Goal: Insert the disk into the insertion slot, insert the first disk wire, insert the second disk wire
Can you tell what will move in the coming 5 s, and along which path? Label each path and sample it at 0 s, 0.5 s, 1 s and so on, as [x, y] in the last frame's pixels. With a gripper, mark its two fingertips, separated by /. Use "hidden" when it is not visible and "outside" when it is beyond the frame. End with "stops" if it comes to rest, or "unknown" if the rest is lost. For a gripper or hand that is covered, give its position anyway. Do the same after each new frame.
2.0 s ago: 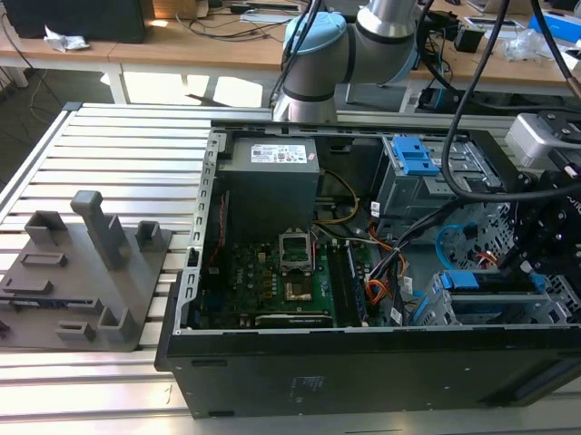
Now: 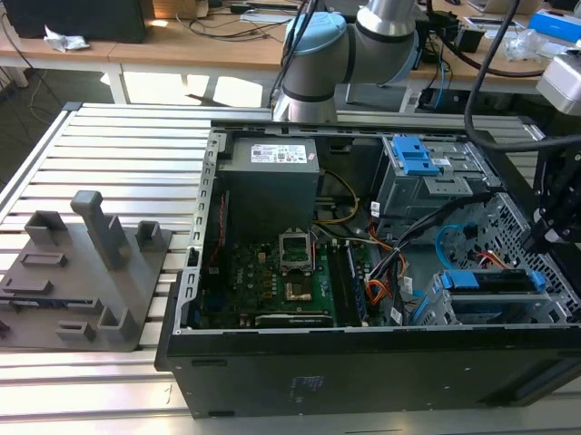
gripper: [531, 244]/[532, 244] [534, 241]/[534, 242] [534, 241]/[535, 241] [534, 241]/[535, 241] [507, 241]/[508, 241] [501, 241]/[502, 241] [501, 240]/[502, 242] [496, 231]/[507, 251] [495, 231]/[509, 252] [495, 233]/[512, 253] [495, 234]/[515, 254]

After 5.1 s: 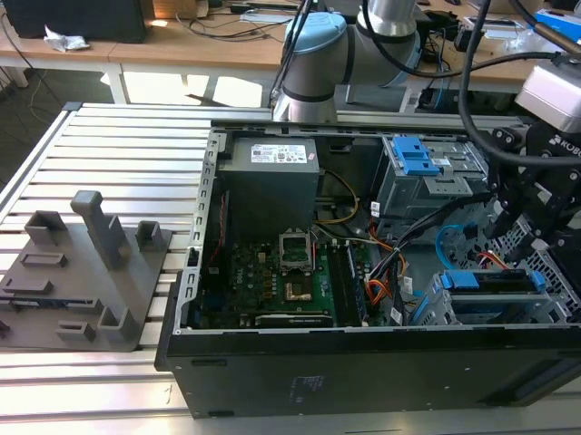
gripper: [495, 234]/[515, 254] [491, 229]/[512, 248] [478, 215]/[498, 232] [462, 213]/[480, 229] [459, 220]/[477, 236] [458, 223]/[476, 239] [460, 226]/[473, 236] [463, 228]/[470, 234] [463, 228]/[470, 234] [461, 228]/[474, 239] [465, 239]/[478, 251]

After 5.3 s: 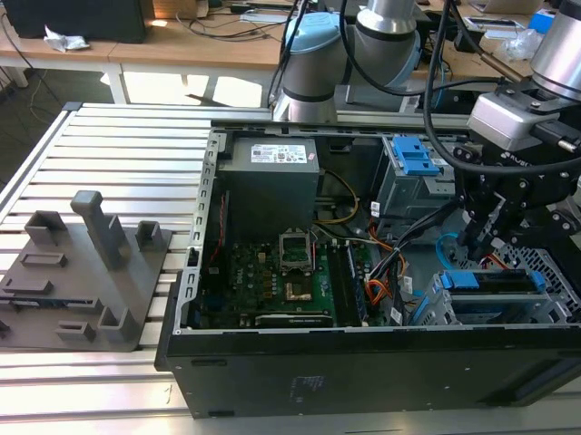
gripper: [466, 241]/[479, 253] [470, 245]/[474, 249] [470, 245]/[474, 249] [473, 251]/[478, 255] [477, 258]/[481, 262] [475, 258]/[480, 262] [474, 257]/[478, 262] [473, 257]/[477, 261] [472, 257]/[476, 261] [480, 257]/[483, 261] [479, 258]/[482, 262]

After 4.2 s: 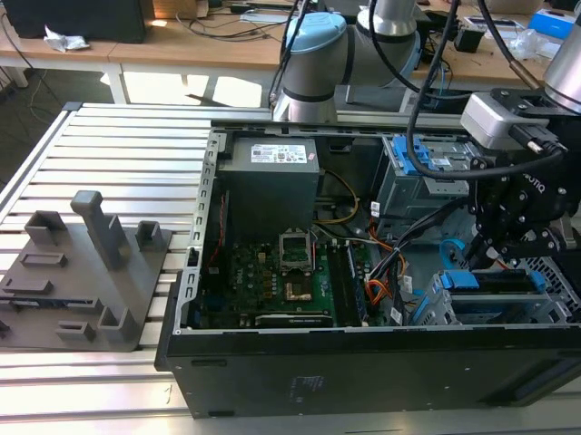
blue SATA data cable: [454, 253] [458, 252] [462, 252] [466, 251] [469, 251] [472, 252] stops
gripper: [473, 257]/[476, 261] [480, 257]/[483, 262] [479, 258]/[481, 262] [489, 259]/[492, 264] [493, 262]/[496, 267] [495, 264]/[498, 269] [496, 267]/[498, 271] [497, 267]/[499, 272] [495, 263]/[497, 267] [496, 265]/[499, 270] [497, 268]/[500, 273]

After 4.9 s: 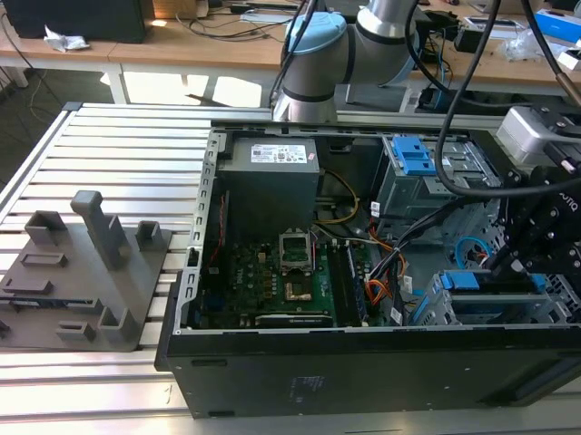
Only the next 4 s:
gripper: [497, 268]/[500, 272] [497, 268]/[500, 273] [496, 270]/[498, 275] [495, 270]/[498, 275] [496, 265]/[502, 276] [510, 250]/[515, 260] [523, 243]/[523, 243] [536, 228]/[536, 229] [541, 222]/[541, 223]

